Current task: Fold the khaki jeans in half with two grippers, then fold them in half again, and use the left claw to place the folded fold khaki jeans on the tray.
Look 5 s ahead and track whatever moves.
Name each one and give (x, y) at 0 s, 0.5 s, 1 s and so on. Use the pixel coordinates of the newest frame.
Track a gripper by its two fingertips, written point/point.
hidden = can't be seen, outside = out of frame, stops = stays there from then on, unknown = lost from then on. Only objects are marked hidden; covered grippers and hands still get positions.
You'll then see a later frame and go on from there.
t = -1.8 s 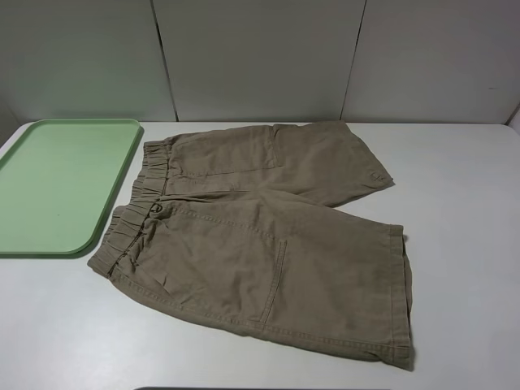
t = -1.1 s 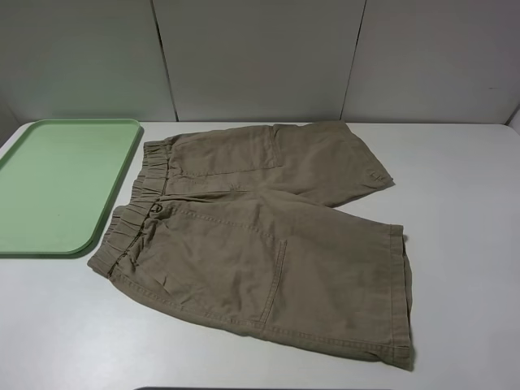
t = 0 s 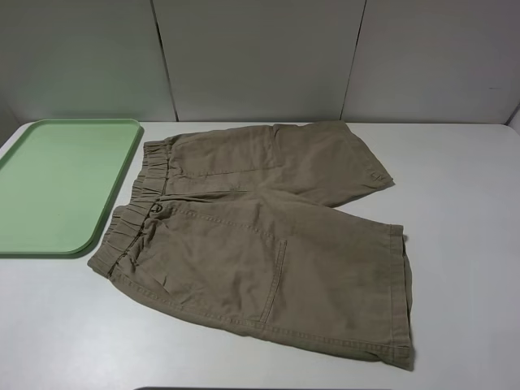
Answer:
left gripper: outside outside (71, 303)/(80, 223) (94, 309)/(111, 231) (117, 316)/(142, 241) (124, 314)/(148, 245) (126, 304)/(144, 238) (129, 301)/(144, 241) (132, 291)/(141, 257) (136, 276)/(138, 270) (135, 272)/(136, 268)
right gripper: outside (444, 260)/(491, 188) (384, 305)/(408, 226) (347, 333)/(361, 251) (335, 362)/(346, 281) (335, 388)/(346, 313) (327, 384)/(338, 313) (326, 381)/(335, 316) (324, 367)/(330, 329) (323, 344)/(324, 338) (329, 338)/(330, 333)

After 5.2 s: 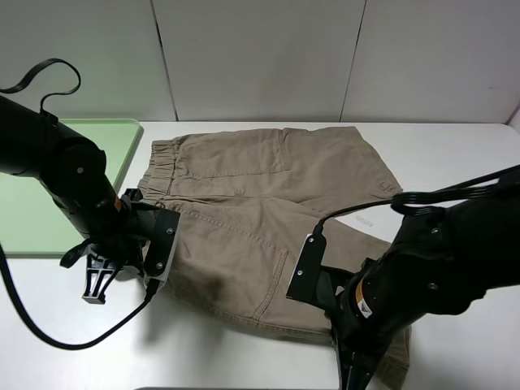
khaki shorts: (270, 240) (267, 229) (258, 223) (248, 225) (256, 214) (256, 200) (248, 193) (243, 194) (242, 196) stops
left gripper: (132, 271)/(134, 266) (114, 261)/(116, 256) (84, 259)/(86, 254) (53, 261)/(55, 255) (67, 238)/(69, 232) (119, 202)/(120, 196) (142, 172)/(141, 166) (142, 167)/(142, 161) (151, 173)/(141, 148) (159, 179)/(141, 135) (148, 176)/(122, 134)
right gripper: (334, 338)/(336, 332) (346, 313)/(348, 307) (353, 286)/(356, 280) (351, 266)/(353, 260) (349, 182)/(352, 176) (327, 126)/(332, 122) (312, 128)/(317, 125) (304, 143)/(309, 140) (309, 153)/(322, 143) (312, 161)/(337, 141) (305, 171)/(345, 143)

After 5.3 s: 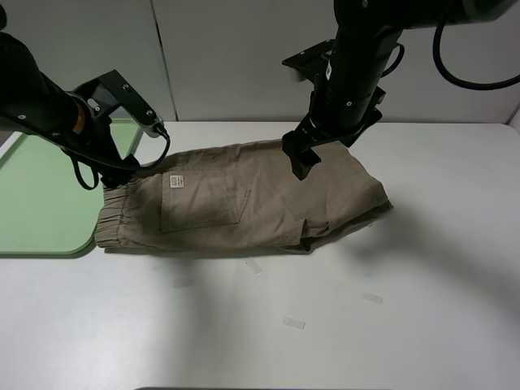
left gripper: (135, 172)/(102, 136) (122, 166)/(67, 139) (123, 165)/(56, 148) (124, 163)/(57, 149) (124, 163)/(57, 149) (124, 163)/(57, 149) (124, 163)/(57, 149) (124, 163)/(57, 149) (125, 170)/(58, 159) (139, 186)/(73, 183) (167, 201)/(107, 201)
right gripper: (301, 180)/(349, 147) (324, 152)/(382, 121) (403, 100)/(468, 70) outside outside outside outside outside outside outside outside

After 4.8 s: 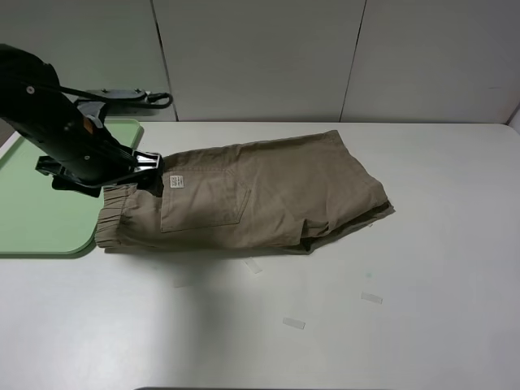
khaki shorts: (242, 198) (244, 198) (271, 192) (272, 191) (273, 191) (273, 191) (273, 191) (275, 191) (275, 191) (251, 195) (180, 206)
left gripper: (159, 196)/(97, 196) (184, 212)/(129, 212) (208, 204)/(153, 202) (197, 188)/(140, 187) (177, 180)/(117, 182) (176, 202)/(118, 202) (184, 196)/(139, 200) (181, 194)/(156, 197) (174, 194)/(166, 194) (149, 175)/(140, 176) (86, 154)/(78, 154)

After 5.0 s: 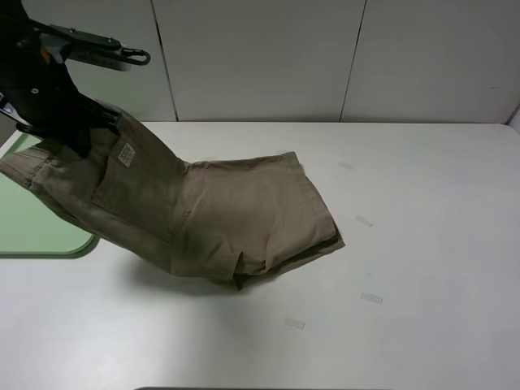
khaki shorts: (180, 206) (146, 227) (192, 229) (218, 235) (231, 239) stops
left gripper: (86, 154)/(78, 154) (47, 159)/(38, 159) (128, 161)/(119, 162) (194, 182)/(186, 182) (244, 190)/(213, 193) (253, 175)/(184, 185) (183, 204)/(113, 206) (191, 222)/(129, 228) (206, 227)/(148, 233) (205, 225)/(156, 232) (192, 225)/(178, 227)

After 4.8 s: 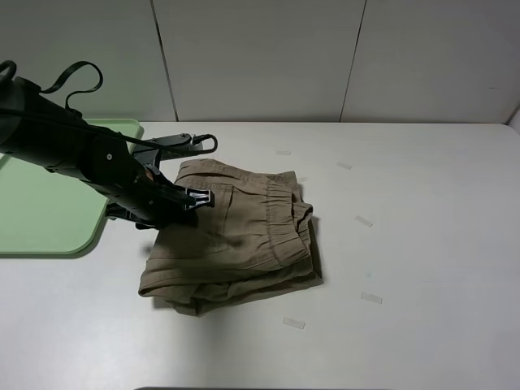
khaki shorts: (231, 236) (228, 236) (201, 223) (123, 208) (75, 193) (53, 181) (54, 180) (41, 180) (43, 181) stops
left gripper: (193, 225)/(178, 227) (188, 224)/(179, 226) (167, 199)/(160, 200) (89, 181)/(82, 181) (38, 173)/(31, 173) (23, 175)/(15, 175) (41, 185)/(33, 185) (23, 185)/(16, 184) (21, 171)/(6, 170) (17, 156)/(0, 155) (12, 144)/(0, 142)

